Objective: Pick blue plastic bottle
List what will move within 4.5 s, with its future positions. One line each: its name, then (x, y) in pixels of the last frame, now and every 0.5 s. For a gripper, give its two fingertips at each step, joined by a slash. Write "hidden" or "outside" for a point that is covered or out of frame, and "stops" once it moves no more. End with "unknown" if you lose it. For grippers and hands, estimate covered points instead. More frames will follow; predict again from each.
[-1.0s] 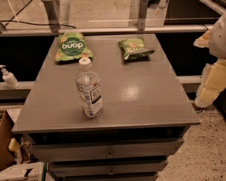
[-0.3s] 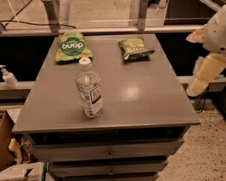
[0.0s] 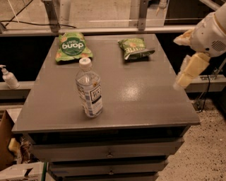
clear plastic bottle with white cap: (89, 88) (89, 88) (89, 88) (89, 88) (89, 88) (89, 88) (89, 88) (89, 88) (87, 86) (91, 75)
robot gripper: (175, 41)/(177, 87) (161, 47)/(161, 89) (144, 57)/(145, 101) (132, 65)/(135, 111) (127, 65)/(127, 111) (116, 63)/(115, 110) (101, 62)/(100, 111) (89, 68)/(87, 111) (81, 81)/(77, 103) (82, 73)/(79, 91)

